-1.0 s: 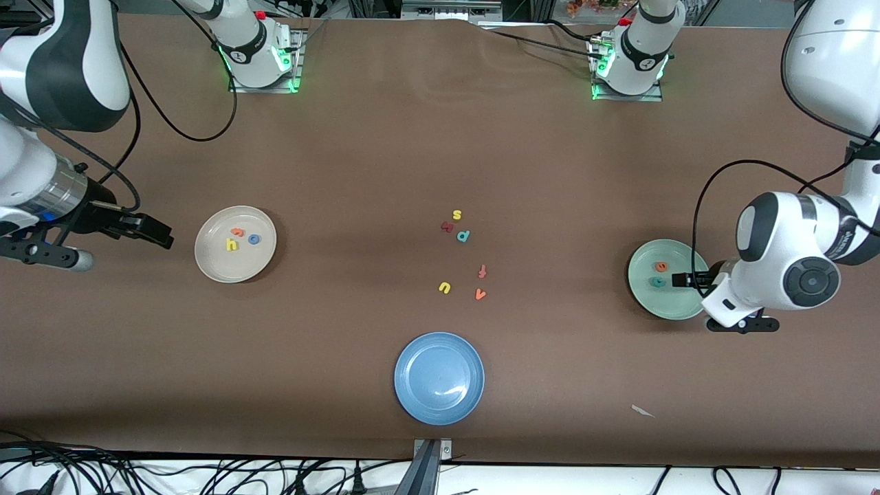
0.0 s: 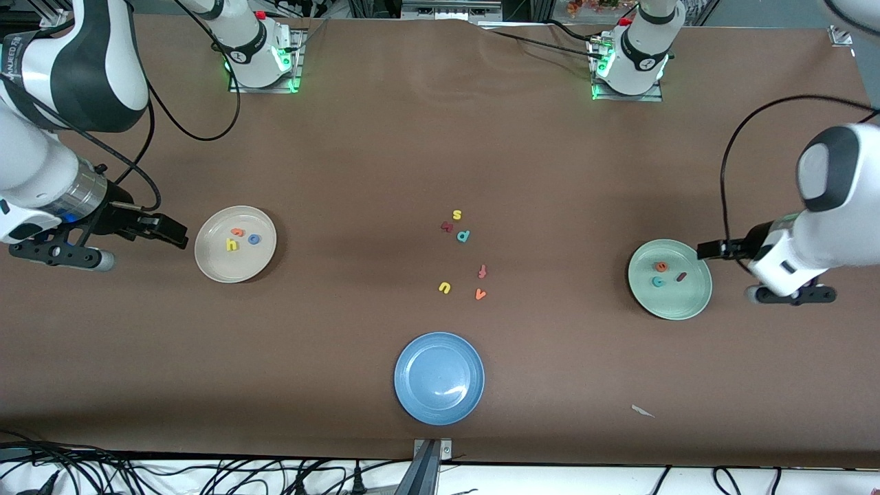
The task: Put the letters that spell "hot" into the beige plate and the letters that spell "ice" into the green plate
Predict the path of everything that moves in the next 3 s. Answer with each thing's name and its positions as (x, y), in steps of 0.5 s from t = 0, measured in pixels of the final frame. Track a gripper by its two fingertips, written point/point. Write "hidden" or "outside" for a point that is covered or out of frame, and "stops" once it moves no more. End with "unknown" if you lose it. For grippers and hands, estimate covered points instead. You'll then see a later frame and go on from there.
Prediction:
robot's left gripper: (700, 254)/(744, 253) (733, 216)/(784, 216) (749, 192)/(805, 192) stops

